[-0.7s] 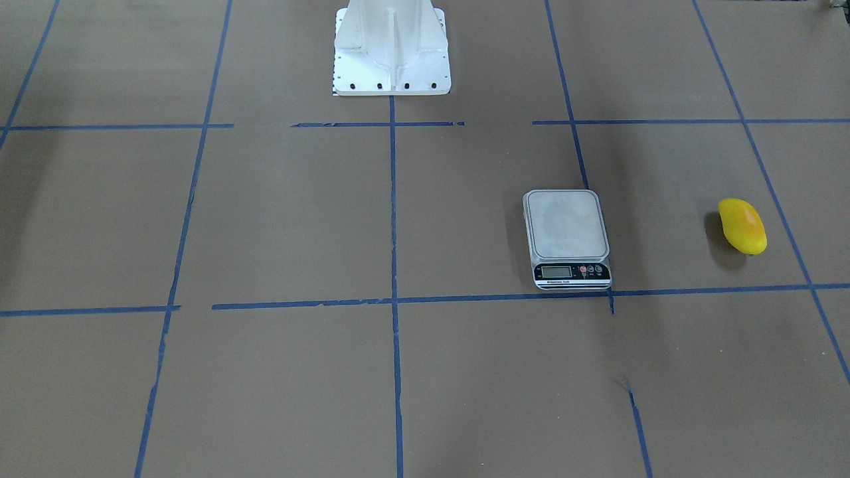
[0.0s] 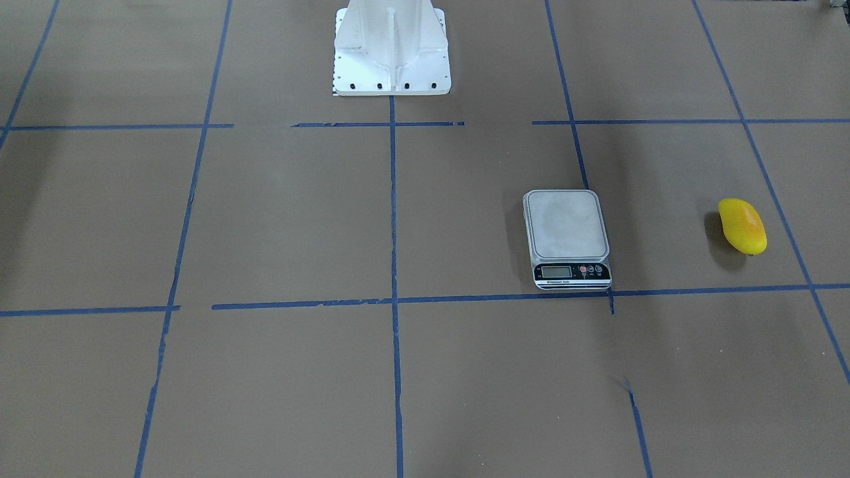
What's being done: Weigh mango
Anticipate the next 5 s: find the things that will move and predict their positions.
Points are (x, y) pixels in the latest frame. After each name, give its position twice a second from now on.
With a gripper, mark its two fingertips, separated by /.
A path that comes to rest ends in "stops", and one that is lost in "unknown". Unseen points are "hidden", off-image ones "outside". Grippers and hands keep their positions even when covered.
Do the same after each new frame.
yellow mango: (742, 226) (742, 226) (742, 226) (742, 226) (742, 226) (742, 226) (711, 222) (665, 216) (628, 213) (604, 213) (579, 214)
robot's left gripper: outside outside (835, 211)/(789, 209) (806, 227)/(763, 224) (787, 229)/(744, 226) (765, 232)/(723, 228) (747, 229)/(715, 225) (706, 220)/(679, 218) (610, 218)/(582, 214) (589, 219)/(560, 215) (580, 220)/(552, 215)

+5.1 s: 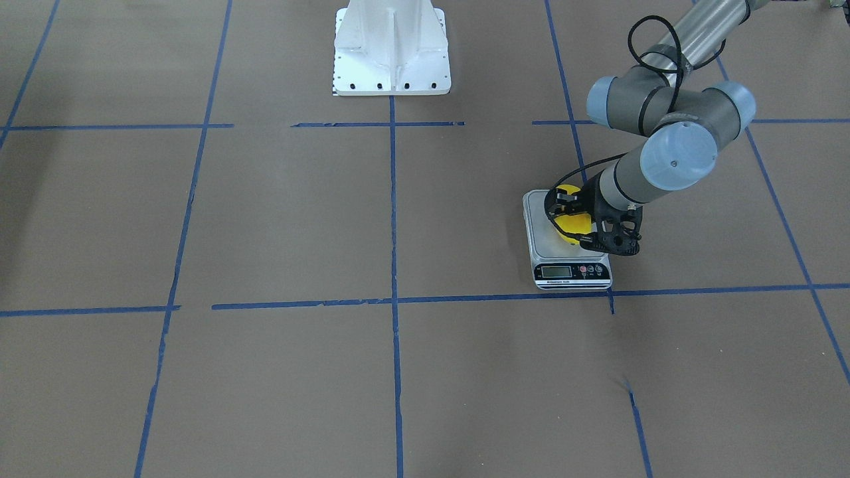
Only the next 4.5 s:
robot's left gripper: (581, 220)/(552, 215) (592, 221)/(549, 213) (637, 220)/(591, 213) (785, 212)/(737, 204) outside/(849, 180) outside outside outside stops

